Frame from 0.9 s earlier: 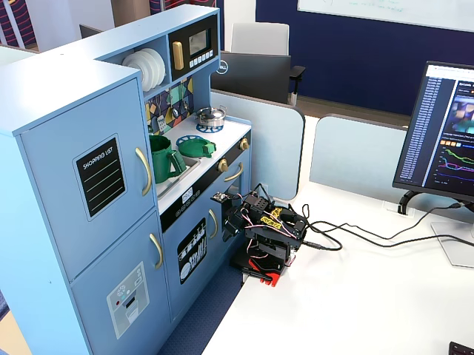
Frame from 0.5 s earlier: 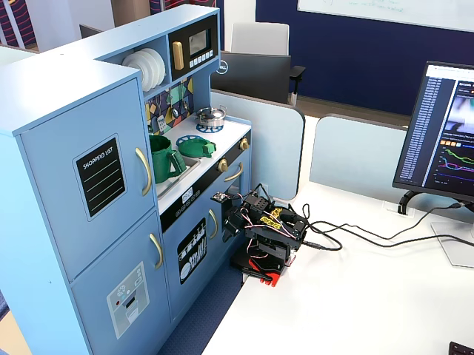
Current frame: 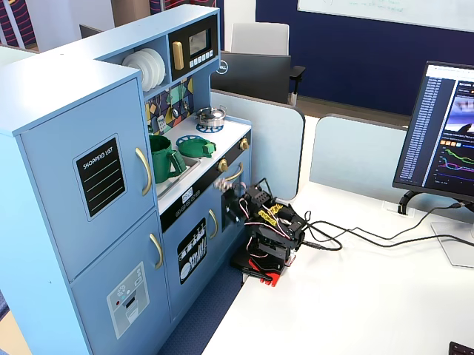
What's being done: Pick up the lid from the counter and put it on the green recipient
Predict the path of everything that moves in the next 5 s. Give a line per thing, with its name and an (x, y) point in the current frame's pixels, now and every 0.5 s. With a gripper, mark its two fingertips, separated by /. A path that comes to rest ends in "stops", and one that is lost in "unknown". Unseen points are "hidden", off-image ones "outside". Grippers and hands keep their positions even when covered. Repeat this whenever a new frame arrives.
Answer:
green lid: (196, 148) (196, 148) (196, 148) (196, 148) (196, 148) (189, 134) (174, 122) (160, 128) (156, 134) (157, 142) (158, 143)
black robot gripper: (224, 226)/(226, 223) (220, 169)/(223, 160) (204, 154)/(215, 153) (195, 148)/(210, 143) (201, 150)/(204, 147) (195, 136)/(199, 134) (183, 124)/(189, 121) (170, 129)/(178, 124) (162, 134)/(170, 128) (161, 141)/(170, 134) (159, 142)/(171, 133)

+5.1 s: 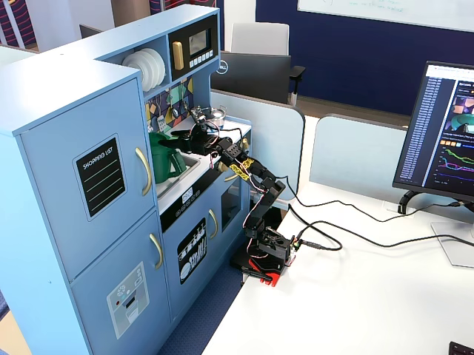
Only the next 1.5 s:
black robot gripper: (159, 142)/(171, 133) (169, 133)/(182, 122) (201, 199)/(212, 192) (224, 241)/(224, 238)

